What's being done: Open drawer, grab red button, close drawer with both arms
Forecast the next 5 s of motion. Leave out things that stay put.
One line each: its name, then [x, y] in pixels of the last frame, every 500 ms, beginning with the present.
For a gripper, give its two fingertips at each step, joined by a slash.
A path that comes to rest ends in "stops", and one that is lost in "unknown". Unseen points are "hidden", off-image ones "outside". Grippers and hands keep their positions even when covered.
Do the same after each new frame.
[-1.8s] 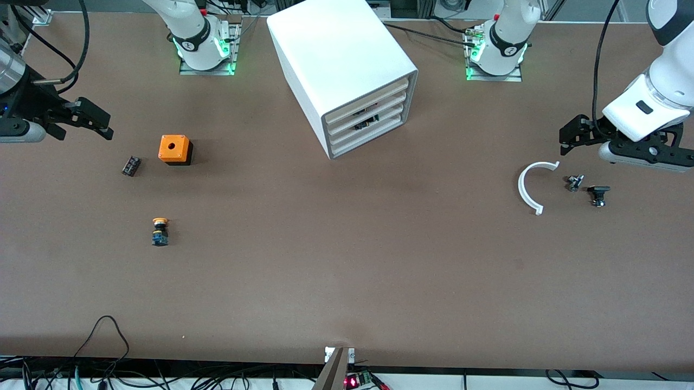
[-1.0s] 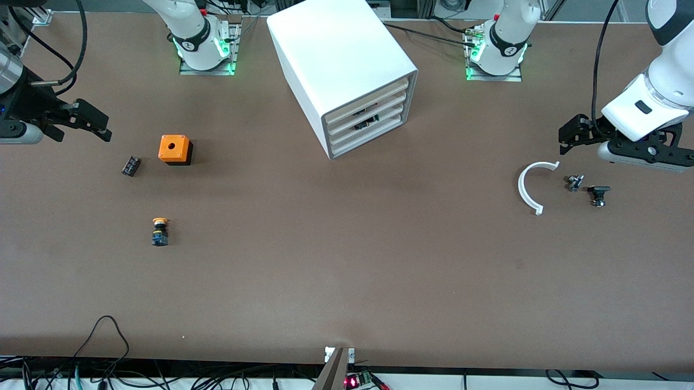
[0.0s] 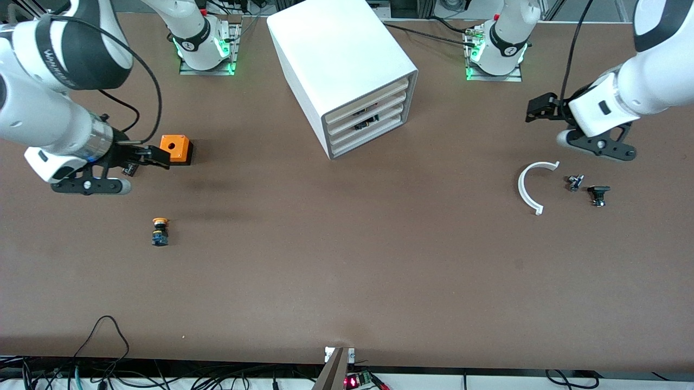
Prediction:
white drawer: [347, 76] [347, 76] [347, 76] [347, 76] [347, 76] [348, 78] [352, 88] [356, 98] [366, 112] [375, 126] [383, 138]
red push button: hidden hidden hidden hidden hidden hidden hidden [372, 122] [381, 136] [391, 151] [399, 163]
robot's left gripper: [526, 118]/[563, 129] [463, 112]/[489, 129] [424, 126]/[438, 145] [400, 114]/[407, 131] [386, 105]/[390, 116] [386, 100]/[388, 109] [386, 102]/[386, 105] [394, 118]/[395, 121] [415, 151]/[415, 153] [423, 161]/[424, 166] [441, 158]/[445, 171]
robot's right gripper: [130, 164]/[168, 166] [161, 168]/[198, 173] [189, 170]/[223, 182] [209, 167]/[238, 186] [231, 168]/[253, 193] [243, 171]/[259, 200] [253, 176]/[264, 207] [285, 179]/[295, 210] [327, 166]/[341, 194] [355, 157]/[372, 182] [374, 153]/[391, 177]

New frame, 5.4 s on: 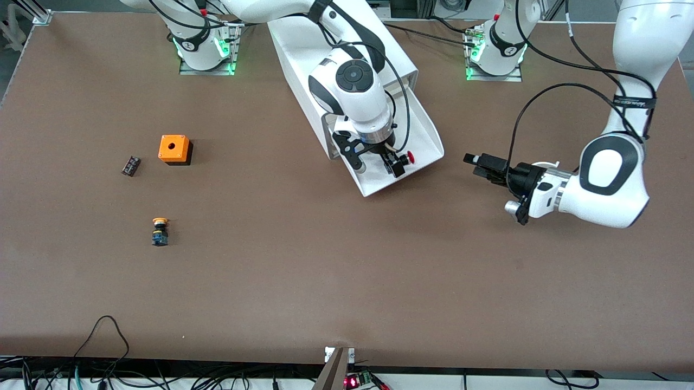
white drawer: [383, 138] [383, 138] [383, 138] [383, 138] [383, 138] [383, 138] [383, 138] [380, 134] [372, 121] [361, 104] [351, 87]
red push button: [399, 163] [399, 163] [398, 163] [373, 176] [348, 189] [309, 204] [253, 220] [209, 230] [189, 233] stops
robot's left gripper: [465, 158]/[474, 169] [487, 162]/[509, 170] [493, 159]/[529, 167] [518, 169]/[557, 174] [494, 184]/[531, 179] [442, 197]/[473, 186] [419, 197]/[445, 185] [402, 183]/[426, 170] [389, 163]/[414, 151] [374, 144]/[399, 132] [366, 134]/[391, 122]
robot's right gripper: [380, 151]/[397, 174] [384, 154]/[400, 175] [390, 159]/[400, 173] [390, 162]/[397, 172] [358, 181]/[368, 191] [298, 206]/[311, 213] [241, 227]/[255, 229] [197, 242]/[211, 241] [174, 239]/[187, 237] [182, 238]/[195, 236] [182, 240]/[197, 238]

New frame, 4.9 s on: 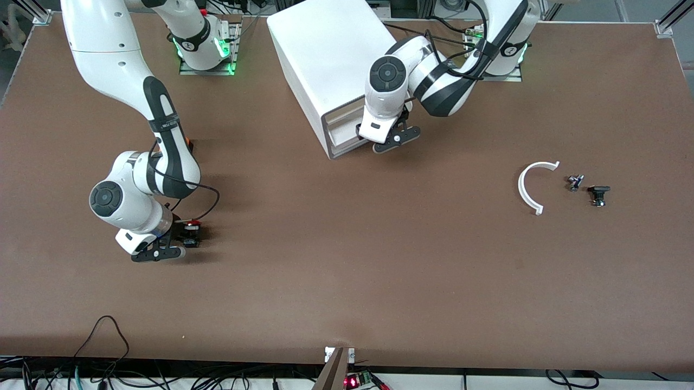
white drawer: [352, 91] [347, 76] stops
robot's left gripper: [368, 136]/[393, 125] [362, 129]/[388, 117] [362, 129]/[388, 117] [362, 128]/[388, 116] [363, 127]/[388, 114] [365, 127]/[390, 114] [370, 131]/[397, 118] [399, 142]/[432, 133] [464, 161]/[505, 162] [554, 166]/[599, 176] [575, 153]/[621, 162]
robot's right gripper: [184, 239]/[196, 238] [169, 243]/[199, 240] [141, 226]/[174, 222] [114, 194]/[150, 194] [86, 162]/[127, 163] [76, 151]/[118, 153] [71, 151]/[113, 153] stops

